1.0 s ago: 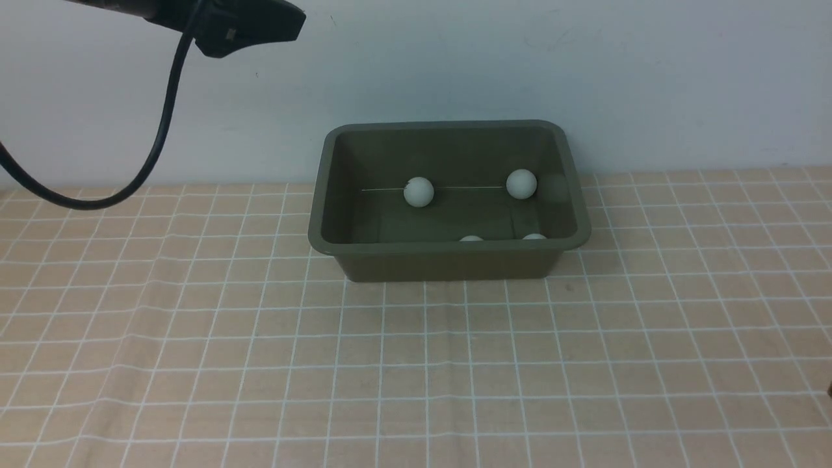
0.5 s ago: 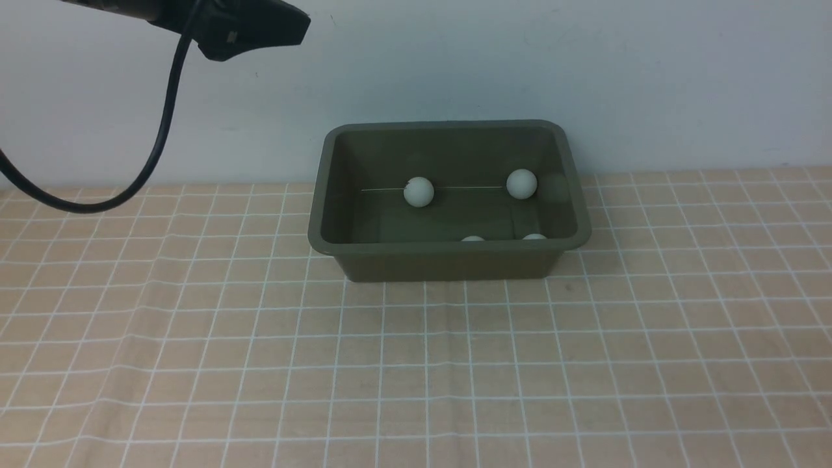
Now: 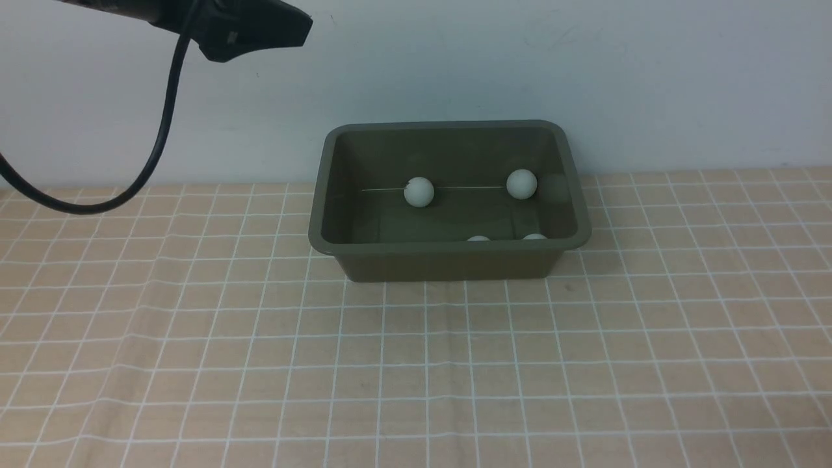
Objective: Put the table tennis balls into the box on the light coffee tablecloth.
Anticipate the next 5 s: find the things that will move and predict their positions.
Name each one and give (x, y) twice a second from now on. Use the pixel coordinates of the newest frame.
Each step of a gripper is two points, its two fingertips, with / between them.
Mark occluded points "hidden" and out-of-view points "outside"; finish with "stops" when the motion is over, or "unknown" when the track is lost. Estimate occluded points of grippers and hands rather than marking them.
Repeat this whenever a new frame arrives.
robot's left gripper: outside/(298, 34) outside/(320, 9) outside outside outside outside outside outside outside outside outside

